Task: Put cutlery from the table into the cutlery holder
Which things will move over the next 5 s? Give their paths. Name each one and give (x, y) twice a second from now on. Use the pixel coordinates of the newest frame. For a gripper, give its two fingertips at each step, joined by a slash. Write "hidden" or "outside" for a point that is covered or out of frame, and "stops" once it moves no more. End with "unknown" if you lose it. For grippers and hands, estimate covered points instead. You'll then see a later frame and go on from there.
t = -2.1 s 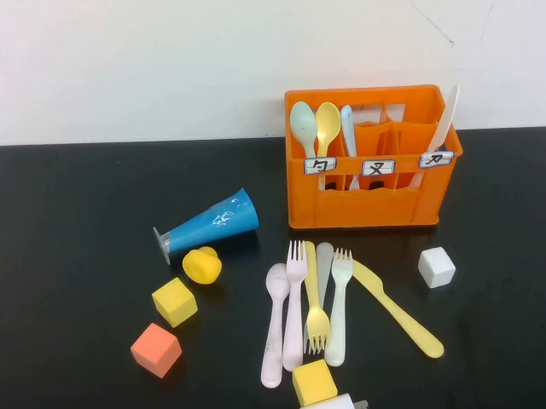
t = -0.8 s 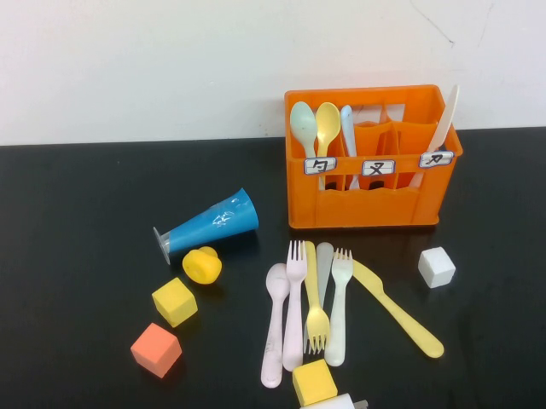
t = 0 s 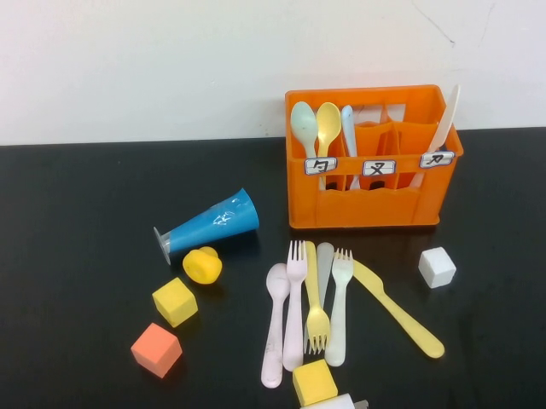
yellow plastic knife: (398, 308) (398, 308) (398, 308) (398, 308) (398, 308) (398, 308) (390, 305) (393, 293) (397, 281) (404, 203) (408, 82)
pale green plastic fork: (339, 307) (339, 307) (339, 307) (339, 307) (339, 307) (339, 307) (335, 310) (346, 317) (356, 325) (363, 329) (363, 329)
robot's right gripper: outside outside (524, 341)/(524, 341) (408, 305)/(412, 297) (370, 301)/(385, 277) (380, 306)/(396, 286) (381, 307)/(386, 301) (390, 324)/(396, 319) (396, 313)/(403, 308) (395, 220)/(404, 217) (427, 70)/(438, 67)

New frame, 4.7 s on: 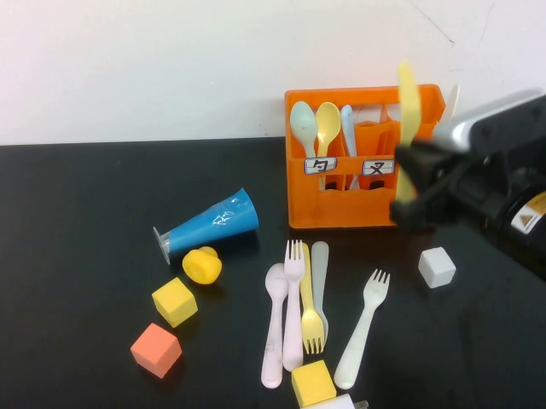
yellow plastic knife: (408, 133) (409, 48) (363, 99) (375, 125) (382, 141) stops
pink plastic fork: (293, 306) (293, 306) (293, 306) (293, 306) (293, 306) (293, 306) (294, 305) (297, 304) (292, 283) (332, 183) (393, 97)
pink plastic spoon: (275, 325) (275, 325) (275, 325) (275, 325) (275, 325) (275, 325) (272, 325) (266, 327) (261, 328) stops
yellow plastic fork: (308, 299) (308, 299) (308, 299) (308, 299) (308, 299) (308, 299) (313, 299) (324, 297) (329, 295) stops
grey plastic fork: (318, 294) (318, 294) (318, 294) (318, 294) (318, 294) (318, 294) (322, 294) (333, 291) (339, 289) stops
robot's right gripper: (402, 151)/(411, 148) (405, 43)/(416, 39) (359, 99)/(375, 94) (356, 108)/(377, 98) (401, 240)/(420, 226) (326, 311)/(347, 301) (276, 297)/(296, 288) (282, 303)/(301, 293) (284, 280)/(293, 274) (271, 211)/(281, 204) (422, 66)/(435, 62)

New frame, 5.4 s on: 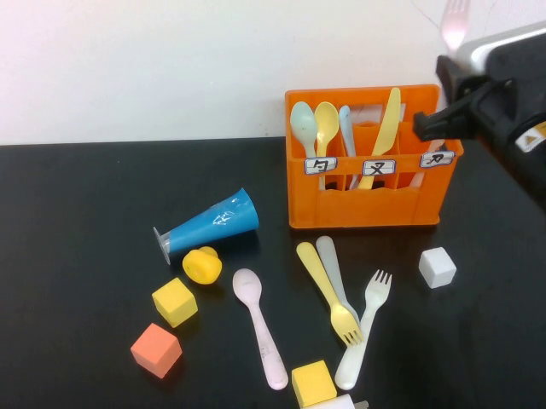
pink plastic fork: (450, 56) (420, 67) (379, 80) (381, 153) stops
robot's right gripper: (444, 66)/(456, 63) (417, 54)/(428, 51) (369, 80)/(379, 76) (376, 72)/(403, 62) (524, 89)/(524, 89) outside outside outside outside outside outside

